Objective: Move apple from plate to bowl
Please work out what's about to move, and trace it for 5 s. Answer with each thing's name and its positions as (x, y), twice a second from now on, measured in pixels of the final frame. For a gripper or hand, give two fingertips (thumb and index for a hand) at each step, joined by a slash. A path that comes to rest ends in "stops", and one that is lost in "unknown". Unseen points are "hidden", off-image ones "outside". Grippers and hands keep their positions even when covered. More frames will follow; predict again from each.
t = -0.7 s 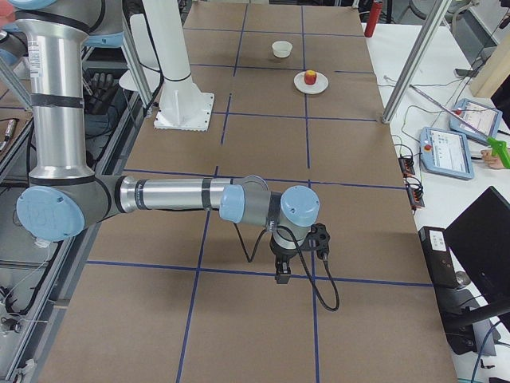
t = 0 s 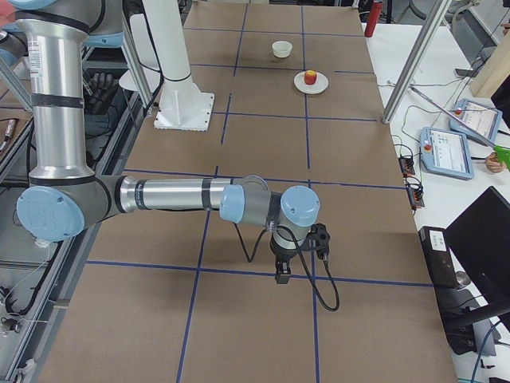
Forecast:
red-yellow apple: (310, 77) (310, 77) (310, 77) (310, 77) (310, 77) (310, 77) (310, 77) (311, 76) (313, 73) (313, 64) (309, 54)
human hand: (494, 154)/(486, 160) (494, 155)/(486, 161) (495, 157)/(487, 161) (495, 157)/(487, 162) (494, 157)/(486, 162) (493, 158)/(486, 162) (492, 158)/(485, 162) (494, 157)/(488, 160) (500, 155)/(501, 153) outside outside
robot's left gripper: outside outside/(297, 3) (303, 26)/(302, 33) (304, 51)/(305, 59) (307, 65)/(308, 74) (307, 71)/(308, 80) (307, 74)/(308, 83) (307, 77)/(308, 85) (307, 79)/(308, 85) (309, 62)/(310, 68) (295, 45)/(294, 51)

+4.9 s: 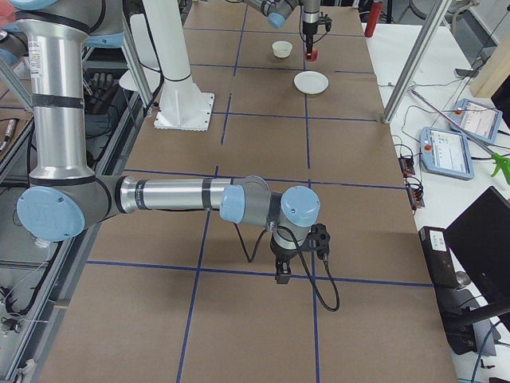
red-yellow apple: (311, 54) (301, 51) (292, 48) (282, 45) stops
robot's left gripper: (299, 49)/(298, 55) (285, 39)/(283, 45) (281, 42)/(280, 47) (279, 47)/(278, 52) (278, 49)/(276, 54) (278, 48)/(276, 54) (279, 45)/(277, 52) (289, 32)/(286, 40) (305, 6)/(300, 15) outside/(297, 1) outside/(283, 1)

